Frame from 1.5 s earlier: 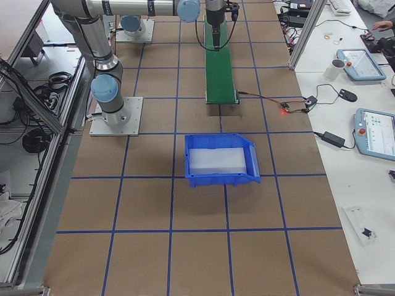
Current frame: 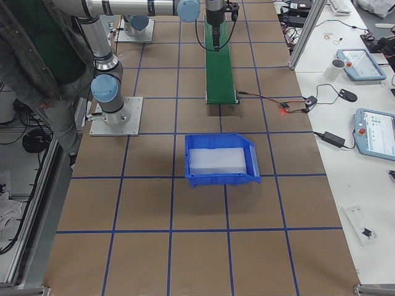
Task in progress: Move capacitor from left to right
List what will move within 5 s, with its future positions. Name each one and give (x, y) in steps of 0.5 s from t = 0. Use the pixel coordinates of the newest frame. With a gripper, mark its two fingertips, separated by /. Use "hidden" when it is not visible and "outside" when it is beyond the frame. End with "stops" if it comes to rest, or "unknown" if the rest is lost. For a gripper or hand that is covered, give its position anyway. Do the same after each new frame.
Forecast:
robot's left gripper: outside outside outside outside outside outside outside stops

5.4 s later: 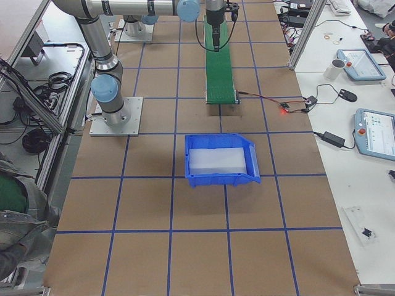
robot's left gripper: outside outside outside outside (217, 0)/(217, 3) (217, 9)/(217, 12) (217, 15)/(217, 17) (218, 21)/(219, 23) (219, 23)/(220, 26) (215, 24)/(216, 27) (213, 25)/(214, 28)

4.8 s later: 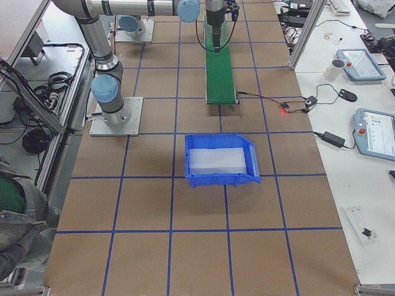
robot's left gripper: (214, 24)/(214, 27) (213, 25)/(214, 28) (217, 12)/(220, 19) outside/(229, 0) outside outside stops
robot's right gripper: (217, 41)/(217, 52) (218, 41)/(217, 52) (218, 41)/(217, 52) (218, 43)/(219, 54) (218, 51)/(220, 63) (218, 54)/(220, 67) (217, 56)/(219, 70) (220, 60)/(222, 73) (221, 62)/(223, 76) stops

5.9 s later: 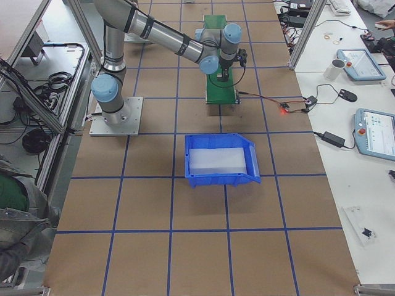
small dark capacitor: (222, 79) (222, 81) (222, 84) (223, 100) (224, 116) (220, 136) (213, 155) (215, 159) (217, 163) stops
robot's right gripper: (222, 68)/(223, 81) (219, 74)/(220, 84) (219, 80)/(220, 84) (226, 80)/(227, 85) (228, 102)/(229, 106) (214, 137)/(216, 142) (208, 154)/(209, 161) (211, 157)/(212, 164) (215, 157)/(216, 164) (225, 152)/(227, 164) (228, 137)/(230, 156)

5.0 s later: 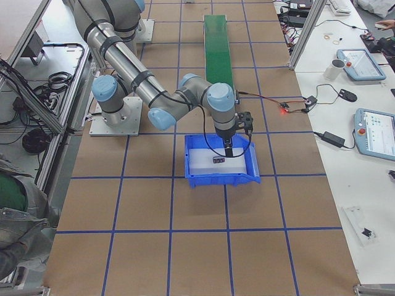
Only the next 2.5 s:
robot's right gripper: (228, 137)/(230, 155) (223, 114)/(224, 131) (225, 80)/(225, 95) (221, 54)/(222, 67) (218, 46)/(218, 58) (217, 46)/(218, 58)

